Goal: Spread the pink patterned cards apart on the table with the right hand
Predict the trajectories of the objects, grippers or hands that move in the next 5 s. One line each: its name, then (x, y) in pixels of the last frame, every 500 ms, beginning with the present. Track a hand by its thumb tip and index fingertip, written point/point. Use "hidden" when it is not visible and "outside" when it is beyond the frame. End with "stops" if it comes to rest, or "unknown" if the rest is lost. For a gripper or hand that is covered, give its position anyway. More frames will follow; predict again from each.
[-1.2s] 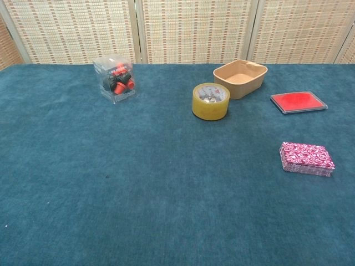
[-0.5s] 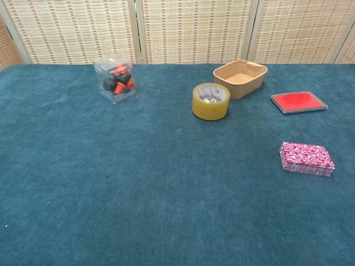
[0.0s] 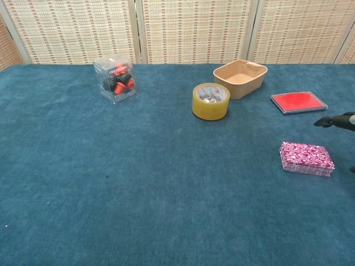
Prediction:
thin packet of pink patterned cards: (307, 155) (307, 155) (307, 155) (306, 155) (305, 155) (304, 151) (281, 145) (255, 154) (241, 166) stops
right robot hand: (350, 170)/(314, 124) (329, 171)/(301, 136) (320, 172)/(296, 141) (315, 170)/(294, 144) (311, 168)/(293, 143) (309, 165)/(292, 139) (287, 160)/(270, 133) (264, 169)/(242, 134) (270, 174)/(241, 131) (310, 163)/(279, 122) (318, 173)/(290, 139)

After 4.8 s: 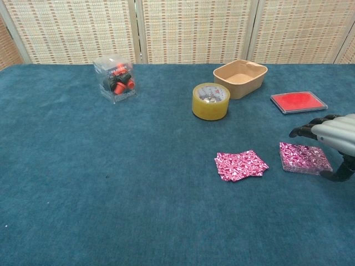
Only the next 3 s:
thicker packet of pink patterned cards: (306, 157) (306, 159) (304, 158) (301, 151) (306, 174) (310, 202) (311, 208)
right robot hand: (321, 173)/(290, 136) (314, 173)/(291, 144) (310, 171)/(290, 146) (306, 165)/(287, 138) (314, 190)/(287, 159) (327, 220)/(282, 177) (345, 192)/(304, 145)

